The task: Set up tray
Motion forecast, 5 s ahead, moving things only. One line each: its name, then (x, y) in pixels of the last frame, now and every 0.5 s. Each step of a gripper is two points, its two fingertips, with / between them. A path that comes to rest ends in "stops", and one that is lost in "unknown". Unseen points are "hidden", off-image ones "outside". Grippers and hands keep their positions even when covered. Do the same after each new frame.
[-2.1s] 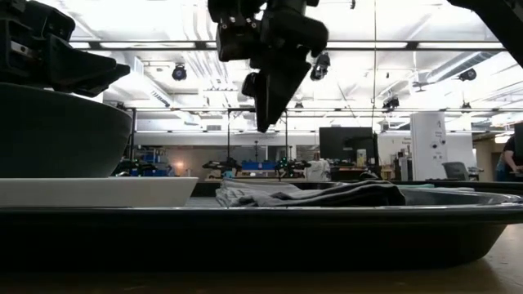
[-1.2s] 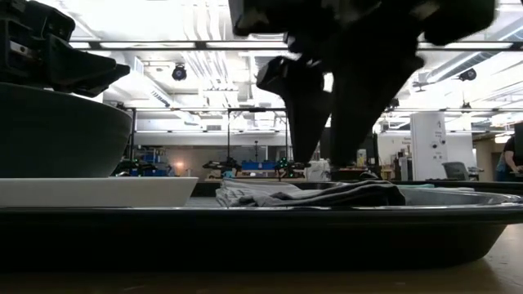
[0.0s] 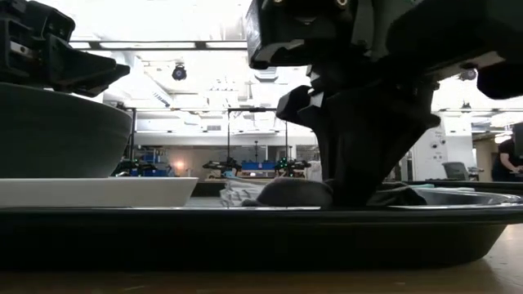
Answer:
folded gray cloth napkin: (322, 195) (307, 180) (295, 168) (298, 174) (309, 190) (312, 195) stops
robot's right gripper: (340, 225)/(338, 225) (338, 196)/(337, 196) (303, 182)/(303, 182) (305, 181)/(302, 185) (314, 174)/(297, 191) (319, 152)/(296, 176) (327, 93)/(312, 108) (351, 77)/(343, 85) (381, 113)/(379, 115) (379, 128)/(380, 128) (388, 160)/(388, 159)

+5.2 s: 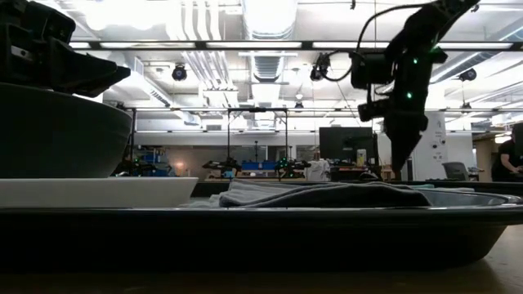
fork with teal and white handle: hidden hidden hidden hidden (324, 122) (264, 63) (208, 40) (182, 34) stops
robot's left gripper: (127, 78)/(118, 75) (126, 78)/(118, 75) (127, 79)/(118, 75) (128, 89)/(119, 86) (128, 86)/(120, 83) (130, 78)/(122, 73) (138, 76)/(130, 70) (154, 77)/(148, 71) (185, 78)/(179, 72) (199, 80)/(196, 76) (197, 80)/(196, 78)
robot's right gripper: (394, 174)/(395, 172) (397, 198)/(398, 196) (393, 200)/(393, 200) (378, 191)/(378, 191) (308, 120)/(309, 120) (259, 46)/(259, 47) (189, 16)/(189, 17) (174, 12)/(175, 12) stops

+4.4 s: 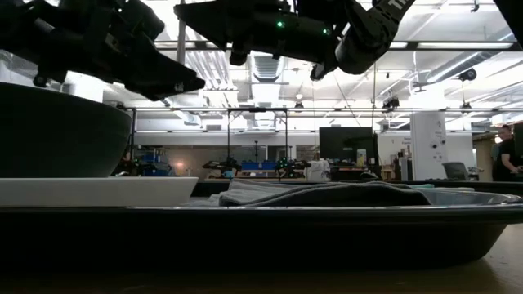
fork with teal and white handle: (181, 33) (182, 35) (183, 36) (189, 37) (197, 28) (210, 9) (240, 16) (264, 37) (275, 59) (267, 81) (260, 103)
robot's left gripper: (200, 78)/(195, 73) (197, 79)/(196, 78) (197, 82)/(195, 81) (198, 80)/(197, 78) (205, 66)/(204, 63) (216, 35)/(215, 30) (247, 45)/(249, 40) (280, 75)/(285, 70) (282, 75)/(290, 70) (258, 104)/(267, 99) (244, 125)/(255, 119)
robot's right gripper: (174, 11)/(174, 12) (174, 12)/(174, 12) (169, 16)/(173, 25) (206, 27)/(208, 42) (258, 52)/(258, 60) (285, 65)/(278, 72) (382, 18)/(347, 32) (433, 29)/(394, 39) (461, 44)/(414, 52) outside/(455, 28) outside/(453, 29)

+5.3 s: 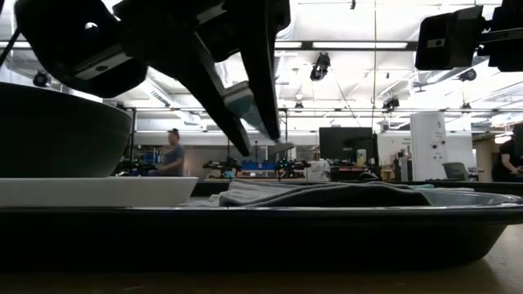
fork with teal and white handle: (255, 117) (243, 137) (249, 154) (266, 158) (286, 155) (311, 198) stops
robot's left gripper: (251, 123)/(263, 117) (242, 138)/(252, 134) (249, 154)/(264, 146) (259, 149)/(279, 139) (280, 144)/(299, 133) (292, 142)/(336, 112) (326, 52)/(365, 19) (315, 19)/(338, 17) (313, 54)/(333, 56) (213, 34)/(212, 23) (191, 38)/(188, 29)
robot's right gripper: outside/(453, 29) outside/(453, 29) outside/(453, 29) outside/(453, 30) outside/(453, 34) outside/(454, 36) outside/(454, 36) (479, 51)/(427, 57) (441, 65)/(404, 69) (402, 66)/(380, 69) (370, 77)/(359, 80)

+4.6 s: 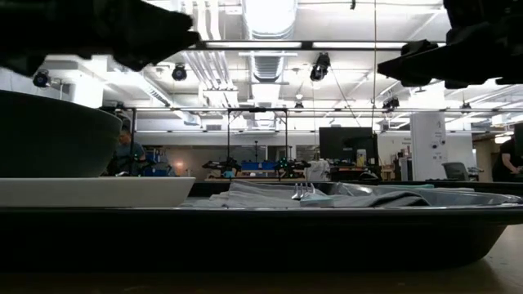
robot's left gripper: (195, 33)/(193, 21) (192, 44)/(191, 36) (165, 45)/(163, 36) (153, 39)/(150, 31) (132, 36)/(127, 28) (133, 46)/(130, 38) (136, 51)/(133, 45) (143, 67)/(139, 63) stops
robot's right gripper: (397, 68)/(376, 71) (368, 78)/(358, 81) (355, 89)/(350, 91) (357, 128)/(358, 129) (391, 147)/(392, 145) (402, 156)/(406, 157) (411, 167)/(417, 167) (411, 188)/(415, 188) (415, 195)/(417, 195) (418, 202)/(419, 201) (416, 191)/(416, 191)

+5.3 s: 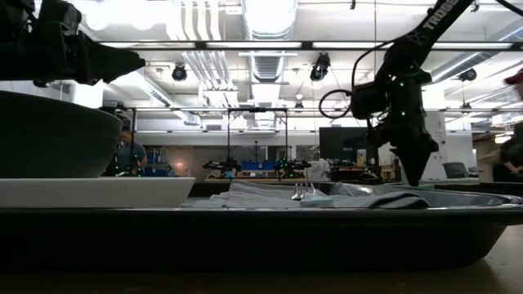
knife with teal and white handle: (425, 183) (415, 177) (390, 148) (365, 136) (296, 125) (268, 140) (264, 151) (270, 182) (274, 201) stops
robot's left gripper: (143, 67)/(140, 65) (143, 68)/(140, 66) (145, 78)/(141, 77) (146, 80)/(142, 77) (145, 84)/(145, 83) (144, 87)/(144, 87) stops
robot's right gripper: (413, 188)/(414, 188) (404, 182)/(404, 182) (381, 153)/(382, 153) (357, 144)/(357, 144) (278, 140)/(279, 141) (235, 158)/(236, 158) (248, 161)/(249, 161) (237, 160)/(258, 162) (230, 155)/(254, 158) (273, 162)/(287, 160) (275, 142)/(283, 139)

